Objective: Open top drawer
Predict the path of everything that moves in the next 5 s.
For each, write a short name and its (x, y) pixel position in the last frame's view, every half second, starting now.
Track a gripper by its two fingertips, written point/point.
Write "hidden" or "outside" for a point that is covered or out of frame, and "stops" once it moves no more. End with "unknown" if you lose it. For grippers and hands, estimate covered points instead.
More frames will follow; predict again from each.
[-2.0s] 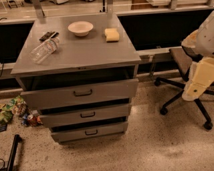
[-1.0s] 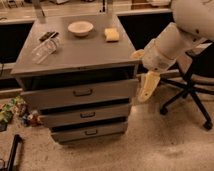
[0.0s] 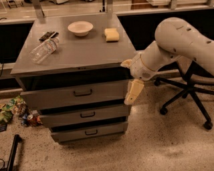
gray drawer with black handle: (80, 90) (80, 90) (80, 90) (80, 90) (80, 90) (80, 90) (80, 91) (80, 94) (80, 100) stops
robot gripper with yellow fingers: (121, 65)/(127, 103) (118, 69)/(123, 105) (111, 76)/(117, 109) (106, 77)/(114, 107) (103, 76)/(111, 106) (101, 78)/(109, 106) (100, 81)/(106, 103) (100, 87)/(103, 102) (99, 101)/(101, 110) (99, 101)/(101, 108) (99, 99)/(100, 105)

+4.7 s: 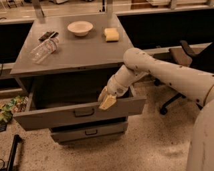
gray drawer with black handle: (80, 100) (80, 99) (80, 99) (80, 99) (80, 99) (80, 99) (80, 99) (80, 99) (80, 101) (80, 104) (81, 108)
robot gripper with yellow fingers: (99, 101)/(101, 108) (99, 94)/(102, 105) (101, 79)/(106, 107) (102, 83)/(104, 99) (105, 88)/(105, 90) (104, 89)/(105, 91) (100, 91)/(101, 93) (97, 95)/(98, 97) (96, 102)/(97, 104) (97, 107)/(98, 109) (97, 112)/(98, 114)

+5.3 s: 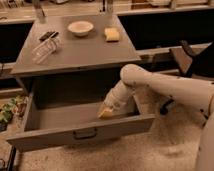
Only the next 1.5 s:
robot gripper with yellow fingers: (98, 116)/(99, 118) (101, 106)/(102, 108) (105, 93)/(106, 95) (108, 82)/(109, 84)

